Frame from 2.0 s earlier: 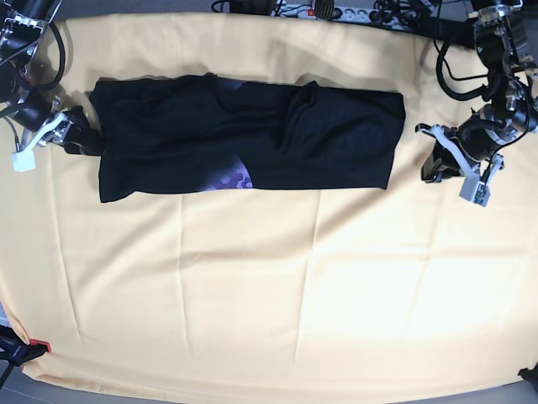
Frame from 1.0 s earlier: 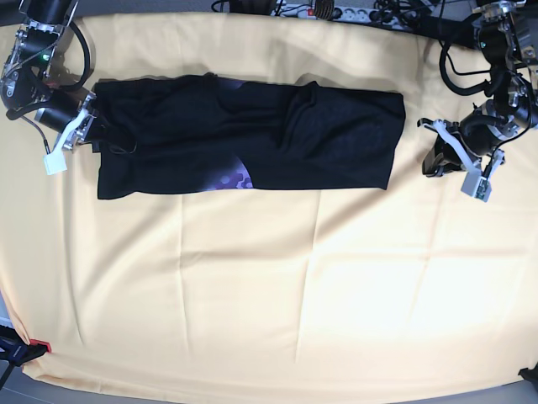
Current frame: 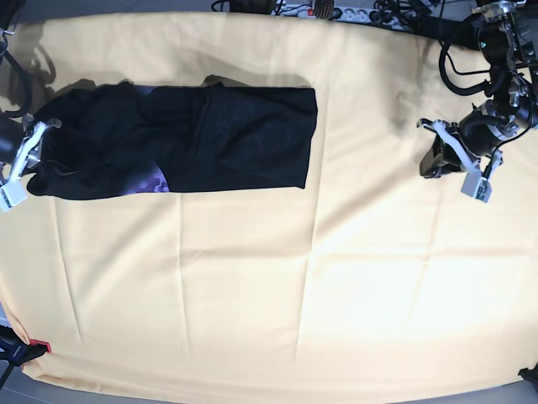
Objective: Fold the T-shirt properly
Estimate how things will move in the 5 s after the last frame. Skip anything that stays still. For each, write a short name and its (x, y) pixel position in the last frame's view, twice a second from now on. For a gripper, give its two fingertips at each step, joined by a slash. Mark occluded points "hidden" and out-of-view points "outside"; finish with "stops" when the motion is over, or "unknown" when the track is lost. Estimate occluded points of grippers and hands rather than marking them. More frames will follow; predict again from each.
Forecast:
black printed T-shirt: (175, 140) (214, 138) (237, 143) (248, 143) (251, 141) (252, 141) (254, 141) (254, 141) (255, 138) (257, 129) (257, 114)
robot's left gripper: (422, 180)/(421, 179) (421, 180)/(420, 180) (419, 180)/(418, 180) (422, 182)/(417, 180) (411, 181)/(410, 180) (409, 185)/(408, 184) (363, 145)/(363, 143) (294, 75)/(294, 74) (298, 98)/(298, 97) (302, 186)/(301, 185) (306, 181)/(305, 180)
robot's right gripper: (77, 171)/(74, 173) (178, 166)/(175, 169) (283, 157)/(280, 160) (357, 127)/(340, 179) (240, 183)/(239, 184) (295, 121)/(294, 122) (286, 183)/(285, 184) (228, 230)/(227, 231) (216, 186)/(216, 187) (222, 121)/(221, 122) (191, 138)/(189, 139)

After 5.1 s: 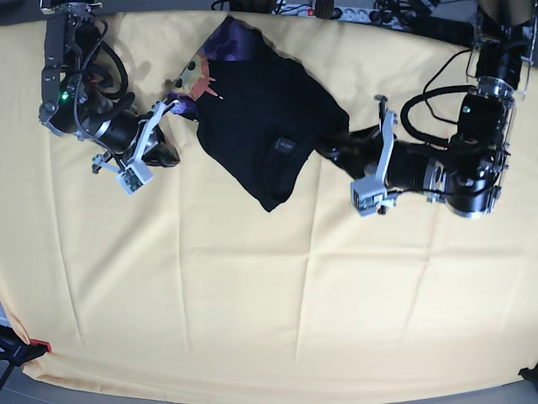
black printed T-shirt: (257, 111) (255, 116) (242, 136) (235, 141) stops
robot's left gripper: (311, 147)/(310, 145) (310, 71)/(310, 70) (284, 161)/(283, 160) (312, 239)/(312, 238) (264, 179)/(264, 178) (301, 191)/(300, 190) (327, 188)/(326, 187) (373, 113)/(372, 112) outside outside outside
robot's right gripper: (186, 156)/(185, 157) (192, 138)/(191, 139) (199, 99)/(198, 100) (175, 119)/(174, 120) (208, 99)/(207, 100) (172, 82)/(171, 83) (123, 109)/(122, 110) (82, 47)/(81, 47) outside outside outside

